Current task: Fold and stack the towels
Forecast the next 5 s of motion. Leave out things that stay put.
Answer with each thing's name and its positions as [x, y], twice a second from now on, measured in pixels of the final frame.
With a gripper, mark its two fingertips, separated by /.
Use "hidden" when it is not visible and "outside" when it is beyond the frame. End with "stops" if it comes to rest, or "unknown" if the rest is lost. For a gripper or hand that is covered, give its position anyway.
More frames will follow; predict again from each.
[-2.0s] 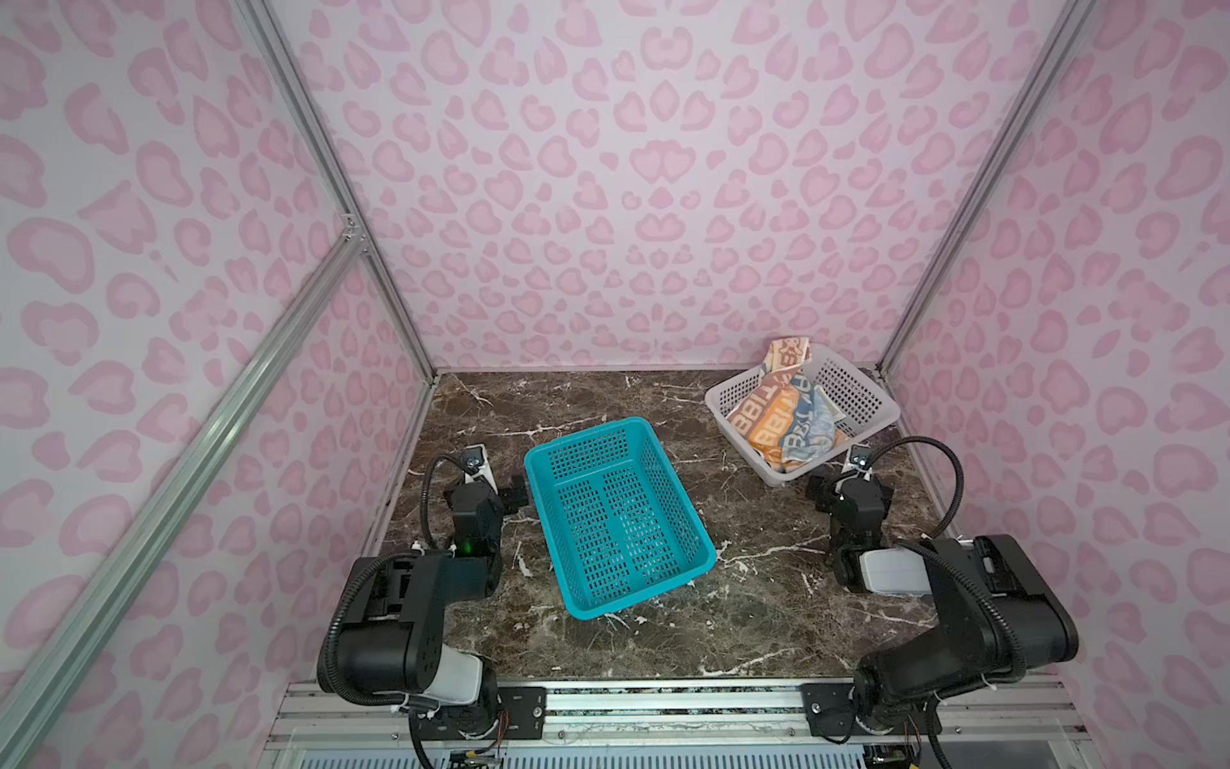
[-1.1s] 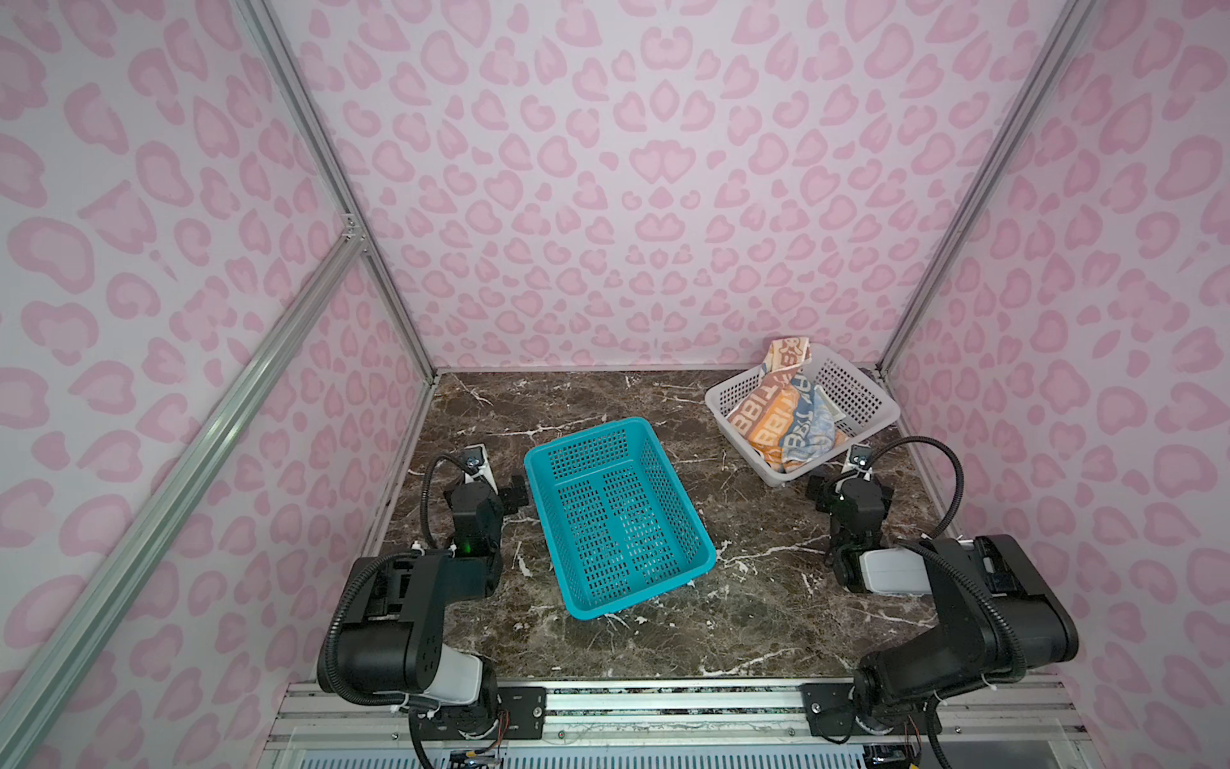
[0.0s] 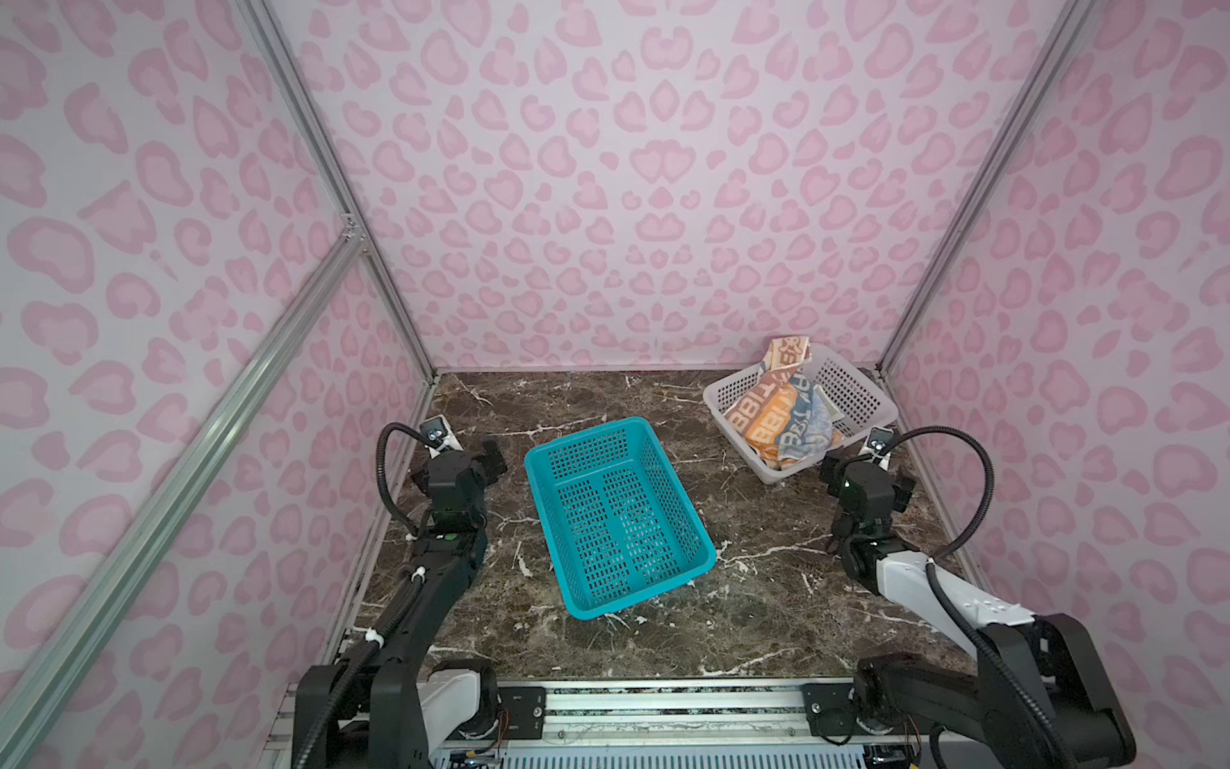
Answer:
teal plastic basket: [617, 515] [617, 515] [617, 515] [616, 509] [614, 495] [619, 495] [609, 490] [507, 431] [480, 423] stops
robot's left gripper: [435, 455]/[484, 436] [487, 473]/[535, 455] [513, 502]/[558, 483] [523, 516]/[567, 498] [529, 527]/[567, 511] [547, 520]/[558, 515] [548, 510]/[553, 506] [490, 475]/[492, 469] [477, 465]/[477, 458] [473, 471]/[475, 440] [482, 464]/[497, 418]
robot's right gripper: [844, 449]/[900, 466] [759, 435]/[813, 438] [668, 478]/[702, 468] [657, 471]/[664, 468] [636, 446]/[665, 432] [676, 427]/[726, 415] [726, 456]/[779, 452] [692, 467]/[740, 460] [687, 467]/[734, 459] [709, 445]/[758, 446] [743, 381]/[786, 401]

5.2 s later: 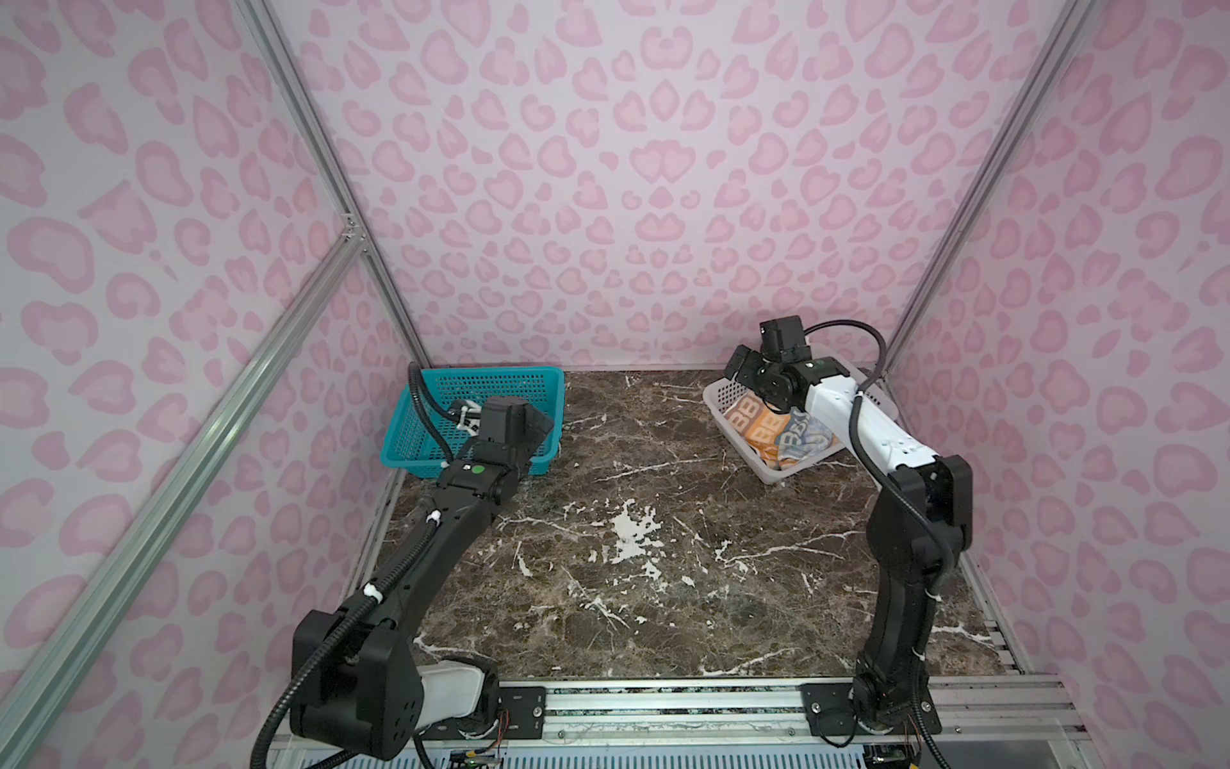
white plastic basket: [801, 411] [801, 411] [807, 409] [838, 431] [852, 450] [862, 451] [868, 442] stops
striped RABBIT towel: [784, 411] [784, 411] [788, 413] [819, 436] [836, 461] [847, 463] [851, 456] [851, 451] [851, 450] [851, 443] [772, 415]
orange patterned towel: [813, 436] [813, 436] [821, 433] [846, 450] [858, 469] [868, 470] [873, 462] stops
robot's left gripper: [505, 452]/[535, 413] [597, 454]/[642, 448] [616, 461]/[661, 460] [621, 479]/[666, 475] [627, 478]/[672, 474] [629, 478]/[674, 474] [642, 467]/[686, 461] [644, 462]/[688, 456] [649, 458]/[693, 453] [650, 459]/[694, 454] [638, 444]/[684, 438]
robot's right gripper: [729, 366]/[768, 389] [709, 368]/[739, 386] [726, 394]/[738, 399] [766, 459]/[775, 461] [774, 449]/[804, 452] [795, 466]/[801, 466] [805, 458]/[811, 457] [807, 438]/[850, 434] [843, 465]/[866, 470] [850, 452]/[852, 453] [777, 341]/[780, 341]

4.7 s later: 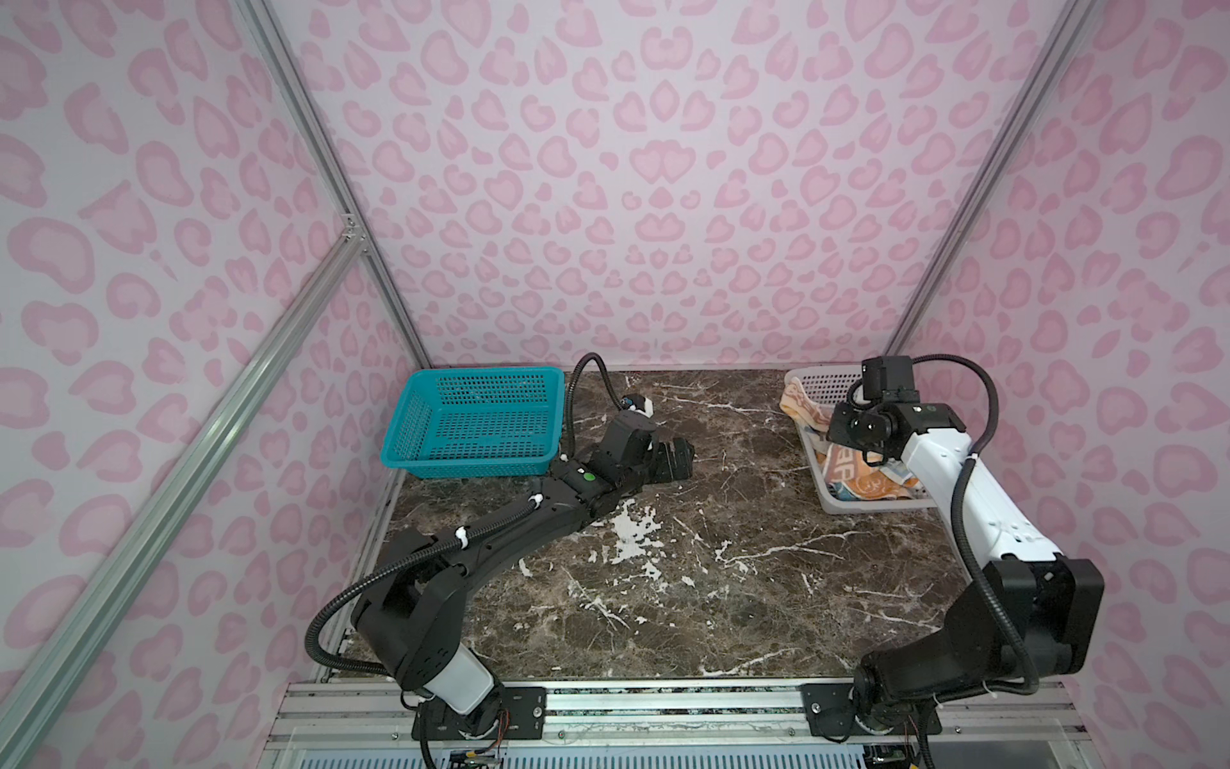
striped RABBIT towel: [851, 438] [719, 400] [664, 461] [627, 499] [633, 495] [674, 471] [680, 469] [682, 469] [686, 467] stops
robot's left gripper: [648, 455]/[693, 450] [620, 444]/[667, 437] [585, 459]/[631, 447] [567, 481]/[609, 462] [565, 496]/[607, 476] [584, 511]/[626, 494] [616, 499]/[649, 492] [620, 506]/[647, 505] [628, 506]/[637, 506] [653, 487]/[655, 487] [664, 436]/[665, 436]
robot's right gripper: [843, 430]/[844, 430] [711, 331]/[712, 331] [719, 423]/[757, 421] [662, 506]/[698, 499] [684, 483]/[686, 483] [705, 453]/[734, 452] [716, 509]/[753, 507] [718, 509]/[754, 509] [720, 509]/[757, 510] [710, 520]/[749, 520] [685, 517]/[724, 521]

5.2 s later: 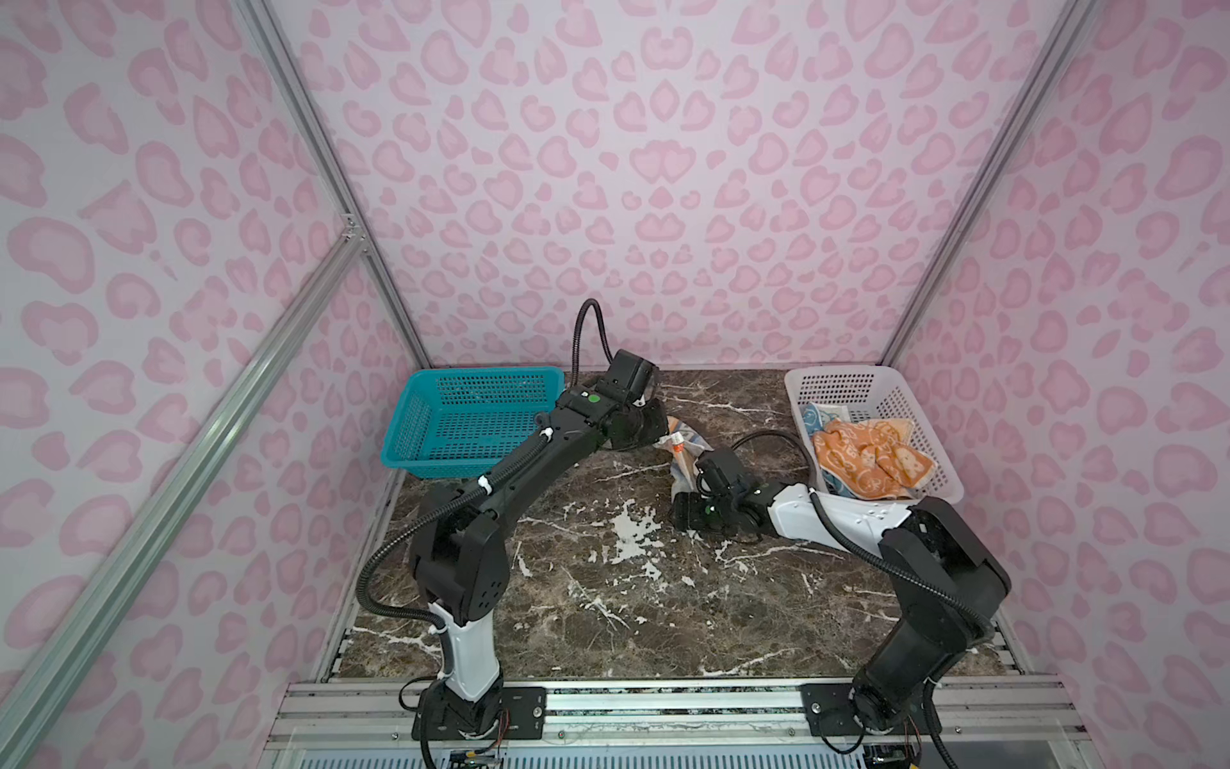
striped RABBIT towel: [688, 463] [676, 458] [668, 468] [659, 474] [652, 480] [653, 492] [653, 492] [653, 492] [653, 487] [658, 466] [664, 445]
robot's left gripper: [659, 432]/[660, 431] [633, 439]/[635, 439] [622, 441]/[623, 440] [609, 495]/[610, 494] [608, 524]/[610, 523] [606, 535]/[608, 534] [607, 535]/[608, 534] [609, 529]/[610, 529] [611, 504]/[612, 503] [612, 365]/[614, 364] [604, 370]/[605, 370]
robot's right gripper: [669, 517]/[702, 521] [705, 492]/[707, 493] [728, 477]/[736, 476] [710, 517]/[729, 514] [703, 529]/[727, 536] [704, 534]/[731, 546] [704, 540]/[730, 544] [712, 548]/[723, 548] [706, 523]/[709, 523] [734, 365]/[736, 365] [751, 391]/[753, 390]

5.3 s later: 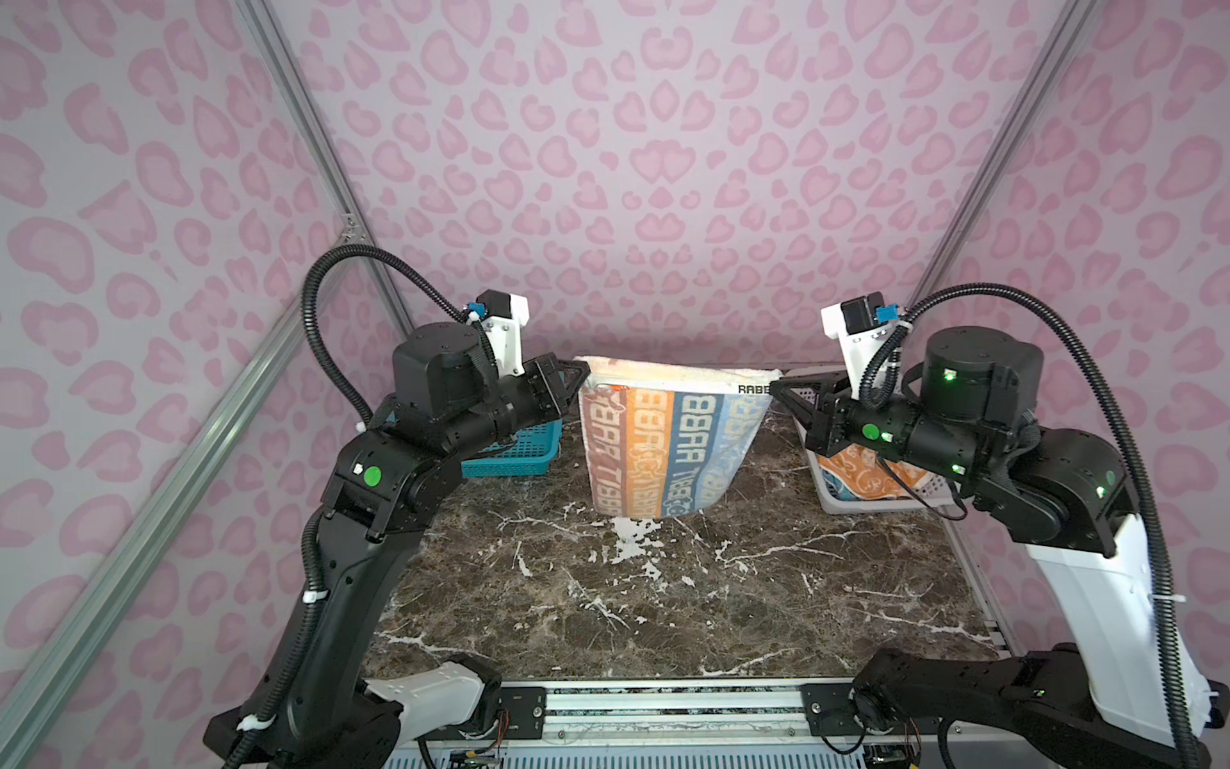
striped RABBIT towel: [667, 434] [662, 455] [657, 476] [652, 496] [652, 498] [655, 496] [655, 497] [656, 498] [656, 498] [657, 498] [667, 499]
robot's left gripper: [583, 367]/[585, 367] [605, 342]/[607, 341] [611, 395]/[612, 394] [594, 468]/[595, 467] [586, 533]/[588, 533] [600, 525]/[601, 524] [599, 499]/[601, 498] [594, 529]/[595, 529] [597, 540]/[598, 539] [602, 541]/[603, 540] [577, 533]/[622, 521]
robot's right gripper: [774, 385]/[776, 384] [753, 347]/[755, 347] [724, 401]/[726, 401] [716, 479]/[717, 480] [706, 538]/[708, 538] [718, 524]/[720, 525] [724, 505]/[726, 505] [718, 538]/[720, 538] [719, 541]/[720, 541] [724, 541]/[725, 541] [715, 529]/[743, 530]

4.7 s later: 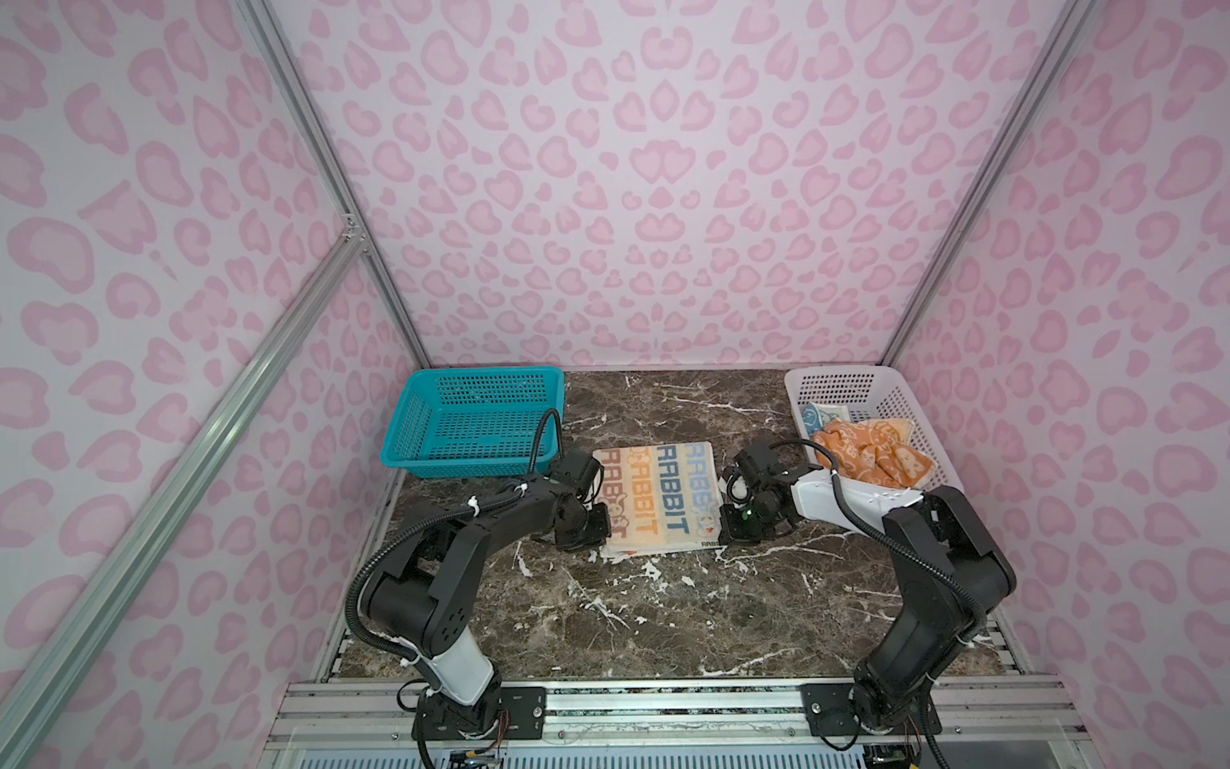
robot's left gripper: [598, 543]/[604, 541] [579, 499]/[622, 485] [617, 451]/[649, 425] [612, 459]/[640, 431] [615, 457]/[643, 431] [608, 453]/[640, 431] [602, 436]/[638, 419] [603, 455]/[641, 440] [603, 457]/[641, 443] [592, 459]/[632, 448] [602, 452]/[625, 446]
robot's right gripper: [723, 542]/[726, 543] [704, 495]/[745, 498] [680, 418]/[706, 437] [660, 409]/[679, 433] [673, 425]/[691, 448] [693, 424]/[712, 446] [700, 419]/[728, 428] [710, 440]/[727, 441] [708, 442]/[717, 442] stops

